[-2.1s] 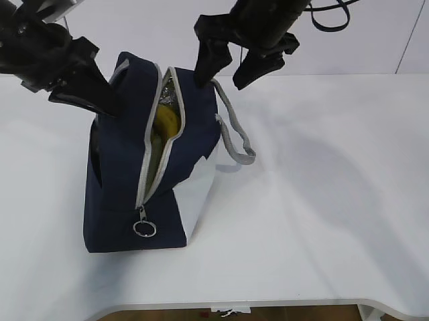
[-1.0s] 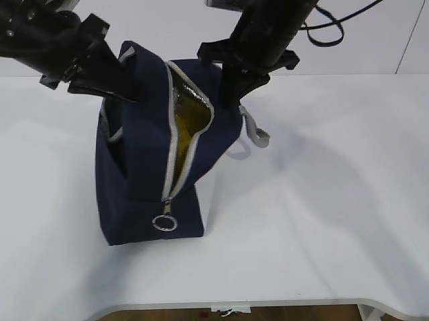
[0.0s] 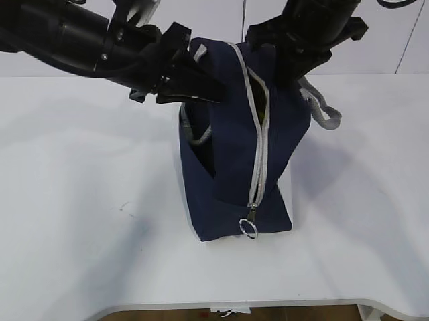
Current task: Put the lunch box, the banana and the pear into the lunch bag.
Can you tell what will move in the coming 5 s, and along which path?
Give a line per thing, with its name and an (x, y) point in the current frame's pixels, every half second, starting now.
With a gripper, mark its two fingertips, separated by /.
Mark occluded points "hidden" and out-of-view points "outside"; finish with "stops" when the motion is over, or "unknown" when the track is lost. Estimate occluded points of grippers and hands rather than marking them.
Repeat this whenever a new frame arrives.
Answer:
navy and white lunch bag: (240, 136) (241, 140) (242, 143) stops
robot's left gripper: (230, 96)/(231, 95) (229, 106)/(234, 102) (195, 101)/(203, 87) (143, 103)/(155, 94) (76, 116)/(94, 115) (71, 121)/(90, 123) stops
robot's right gripper: (279, 84)/(280, 83) (264, 84)/(278, 83) (255, 81)/(287, 79) (272, 44)/(307, 41) (291, 56)/(329, 50) (299, 131)/(334, 120) (282, 145)/(314, 132) (270, 228)/(299, 203) (262, 249)/(288, 225) (243, 255)/(269, 232) (242, 267)/(267, 245)

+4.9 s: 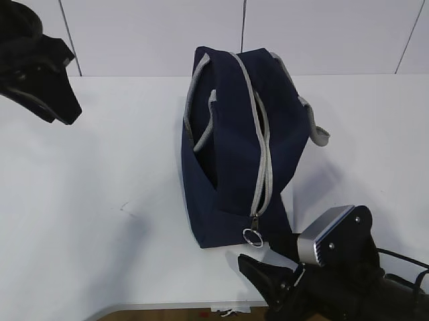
navy and white lunch bag: (243, 146) (243, 146) (243, 146) (243, 146) (244, 147) (243, 146) (243, 146) (239, 142) (237, 137) (227, 134) (218, 128)
robot's left gripper: (73, 121)/(90, 123) (74, 121)/(89, 123) (74, 121)/(89, 123) (84, 121)/(100, 121) (96, 119)/(112, 117) (99, 119)/(115, 116) (116, 114)/(131, 109) (125, 127)/(141, 125) (117, 135)/(133, 137) (90, 140)/(106, 143) (91, 158)/(106, 164)
robot's right gripper: (242, 266)/(267, 244) (236, 259)/(261, 238) (239, 254)/(257, 239) (244, 250)/(252, 244) (258, 261)/(258, 261) (262, 234)/(262, 234) (268, 222)/(268, 222) (266, 197)/(266, 197) (251, 139)/(251, 139) (231, 89)/(231, 89) (204, 54)/(204, 54)

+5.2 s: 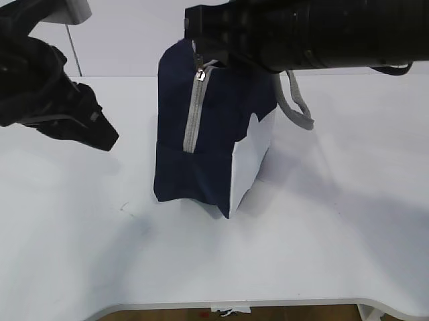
navy and white lunch bag: (214, 124) (212, 122) (211, 123) (207, 126) (202, 130) (197, 134) (193, 140) (187, 144) (179, 147) (172, 150) (172, 156)
robot's left gripper: (114, 141)/(128, 145) (152, 111)/(165, 115) (160, 101)/(179, 107) (182, 109)/(185, 110) (164, 118)/(164, 118) (151, 130)/(151, 130) (141, 140)/(141, 140) (128, 141)/(128, 141) (104, 135)/(104, 135) (101, 138)/(101, 138) (99, 131)/(111, 141)
robot's right gripper: (200, 43)/(200, 43) (198, 40)/(198, 40) (195, 40)/(195, 40) (195, 42)/(195, 42) (195, 40)/(195, 40) (223, 27)/(223, 27) (256, 21)/(256, 21) (264, 39)/(264, 39) (275, 68)/(275, 68) (272, 60)/(272, 60) (265, 62)/(265, 62)

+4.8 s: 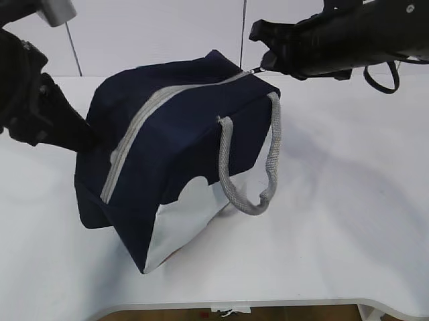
navy and white lunch bag: (172, 152) (172, 160) (171, 161) (171, 162) (172, 165) (166, 162) (161, 148) (151, 131) (145, 124) (146, 129) (143, 135)
robot's left gripper: (104, 143)/(107, 146) (100, 84)/(117, 95) (157, 51)/(174, 54) (191, 62)/(207, 60) (218, 77)/(232, 75) (208, 81)/(209, 81) (202, 65)/(202, 65) (192, 47)/(192, 47) (189, 41)/(189, 41) (191, 47)/(191, 47) (194, 64)/(194, 64)
robot's right gripper: (268, 64)/(268, 64) (263, 58)/(263, 58) (262, 59)/(262, 59) (261, 59)/(261, 59) (262, 59)/(262, 59) (261, 60)/(261, 60) (259, 70)/(259, 70) (255, 93)/(255, 93) (253, 101)/(253, 101) (250, 92)/(256, 96) (244, 71)/(266, 80)

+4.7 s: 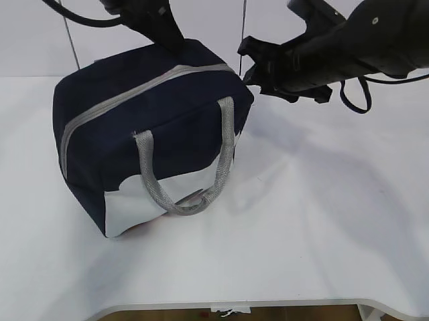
navy and white lunch bag: (147, 132) (141, 136) (134, 137) stops
robot's left gripper: (193, 54)/(193, 54) (187, 68)/(188, 68) (159, 61)/(160, 61) (142, 52)/(157, 56) outside outside outside stops
robot's right gripper: (247, 82)/(262, 90) (244, 71)/(266, 76) (259, 91)/(283, 88) (293, 100)/(318, 94) (297, 97)/(322, 92) (347, 81)/(376, 74) (428, 109)/outside outside stops

